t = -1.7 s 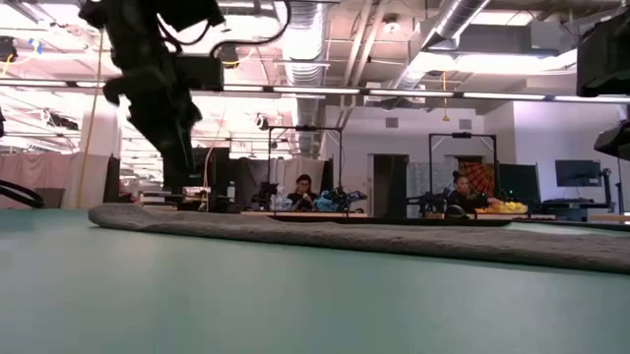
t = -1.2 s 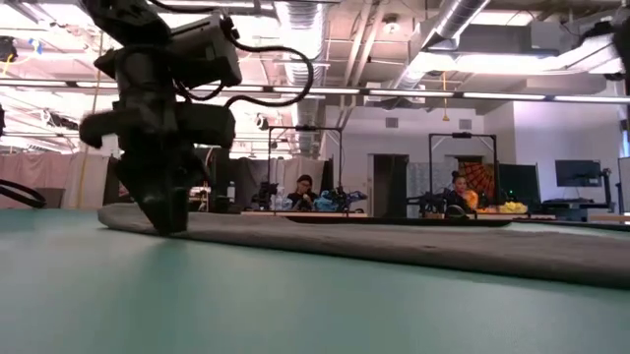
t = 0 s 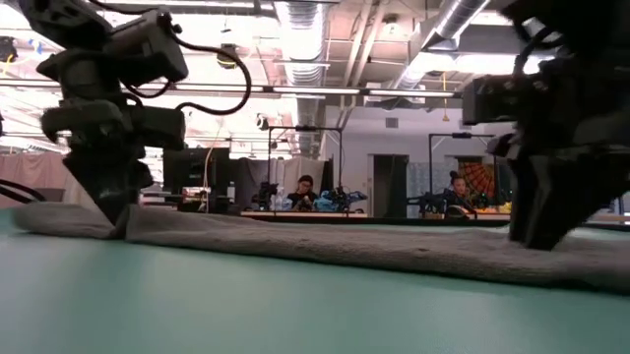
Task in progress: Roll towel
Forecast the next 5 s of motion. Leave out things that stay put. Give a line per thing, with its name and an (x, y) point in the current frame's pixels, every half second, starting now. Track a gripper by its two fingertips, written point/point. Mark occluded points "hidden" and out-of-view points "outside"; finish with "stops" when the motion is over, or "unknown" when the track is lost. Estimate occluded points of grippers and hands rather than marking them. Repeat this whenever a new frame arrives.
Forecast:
grey towel: (335, 243) (307, 237) (287, 233) (278, 233) (266, 233) (266, 233) (250, 242) (241, 248) (241, 248) (239, 248) (235, 202)
left gripper: (115, 228)/(123, 234) (129, 183)/(140, 185) (137, 174)/(147, 172) (135, 218)/(142, 213) (121, 222)/(143, 219) (53, 201)/(93, 195) (139, 135)/(160, 131) (150, 124)/(160, 121) (49, 194)/(58, 191) (35, 236)/(57, 234) (103, 128)/(122, 123)
right gripper: (518, 244)/(539, 250) (454, 205)/(466, 207) (433, 197)/(441, 197) (476, 233)/(489, 235) (438, 198)/(446, 200) (370, 153)/(377, 160) (410, 154)/(417, 159) (435, 138)/(442, 144) (437, 98)/(444, 108) (431, 102)/(439, 111) (416, 55)/(424, 60)

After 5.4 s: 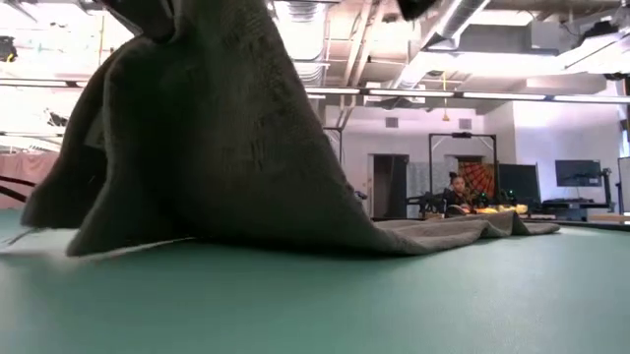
grey towel: (231, 165) (228, 167) (228, 165) (242, 179) (256, 199) (264, 205) (279, 204) (294, 203) (299, 204) (301, 206) (303, 208)
left gripper: (157, 41)/(174, 33) (160, 53)/(175, 44) (144, 44)/(159, 35) (143, 75)/(179, 61) (116, 160)/(159, 148) (162, 141)/(189, 141) (114, 202)/(148, 195) (65, 264)/(107, 249) (48, 275)/(93, 260) (39, 273)/(87, 260) (30, 271)/(80, 260)
right gripper: (405, 18)/(411, 20) (241, 8)/(251, 26) (215, 10)/(224, 33) (246, 61)/(258, 81) (273, 118)/(289, 135) (290, 136)/(308, 151) (303, 132)/(320, 147) (315, 129)/(332, 142) (327, 133)/(343, 146) (337, 140)/(354, 152) (348, 146)/(365, 159)

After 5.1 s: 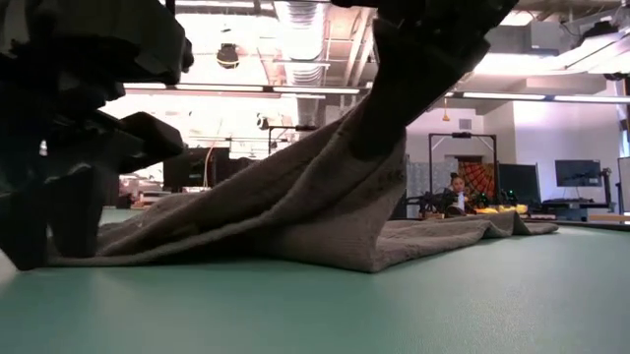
grey towel: (303, 208) (305, 210) (306, 211) (305, 206) (295, 180) (266, 187) (227, 216) (197, 242) (231, 253) stops
left gripper: (29, 270)/(79, 260) (26, 256)/(87, 244) (17, 261)/(89, 244) (14, 258)/(88, 238) (55, 174)/(88, 165) (54, 134)/(67, 129) (25, 123)/(31, 118) (4, 113)/(5, 109) (34, 119)/(45, 121) (16, 189)/(88, 198) (73, 169)/(129, 177)
right gripper: (350, 148)/(367, 160) (350, 146)/(367, 159) (350, 146)/(368, 158) (341, 132)/(359, 144) (294, 62)/(312, 75) (294, 45)/(310, 53) (324, 63)/(337, 62) (361, 92)/(371, 86) (438, 191)/(445, 194) (462, 219)/(471, 220) (446, 199)/(454, 200)

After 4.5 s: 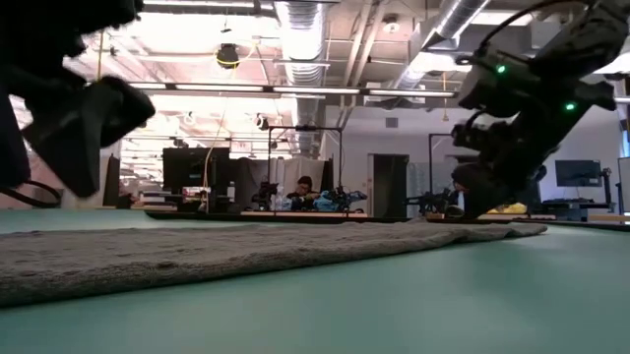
grey towel: (231, 253) (230, 254) (229, 254) (231, 258) (233, 262) (236, 265) (280, 269) (324, 273) (360, 276) (362, 276) (355, 279)
left gripper: (16, 189)/(88, 198) (73, 169)/(129, 177) (130, 149)/(171, 157) (142, 156)/(172, 160) (142, 170)/(162, 170) (142, 183)/(153, 180) (131, 177)/(142, 173) (120, 172)/(131, 166) (117, 163)/(128, 156) (128, 138)/(139, 131) (131, 140)/(141, 131)
right gripper: (462, 219)/(471, 220) (446, 199)/(454, 200) (430, 178)/(437, 180) (430, 192)/(438, 193) (433, 214)/(444, 215) (436, 236)/(450, 237) (444, 239)/(457, 242) (452, 242)/(464, 246) (459, 213)/(469, 217) (438, 184)/(446, 186) (387, 193)/(395, 195)

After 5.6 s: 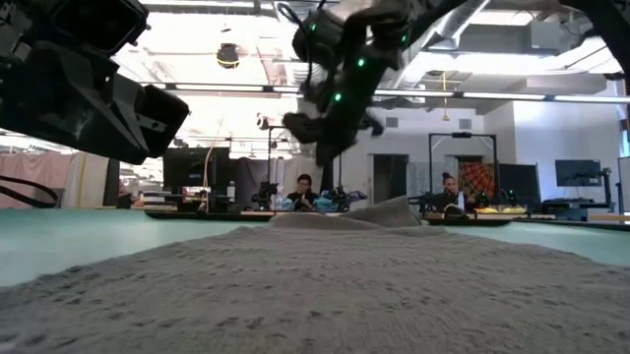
grey towel: (340, 283) (340, 283) (340, 283) (340, 283) (340, 283) (340, 283) (346, 283) (356, 283) stops
left gripper: (136, 164)/(147, 155) (121, 162)/(132, 153) (147, 169)/(157, 160) (147, 168)/(158, 159) (147, 166)/(158, 158) (159, 168)/(170, 159) (158, 167)/(169, 158) (178, 155)/(189, 143) (145, 101)/(169, 72) (88, 40)/(110, 28) (26, 39)/(69, 37)
right gripper: (317, 164)/(324, 165) (336, 216)/(346, 216) (300, 183)/(308, 184) (342, 195)/(351, 196) (384, 208)/(393, 208) (384, 191)/(391, 191) (396, 216)/(406, 216) (392, 174)/(399, 173) (428, 80)/(436, 85) outside outside

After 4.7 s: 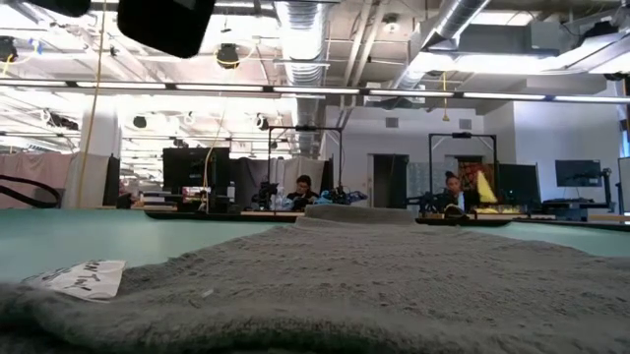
grey towel: (356, 283) (356, 283) (356, 283) (356, 283) (356, 282) (356, 281) (349, 282) (342, 283) (313, 259) (285, 237) (287, 241)
left gripper: (64, 16)/(84, 14) (0, 54)/(59, 53) (0, 211)/(93, 201) (14, 254)/(102, 236) (28, 297)/(111, 271) (41, 340)/(120, 307) (24, 319)/(70, 286) (7, 298)/(20, 266) (31, 209)/(57, 178) (60, 136)/(115, 106) (72, 143)/(126, 113)

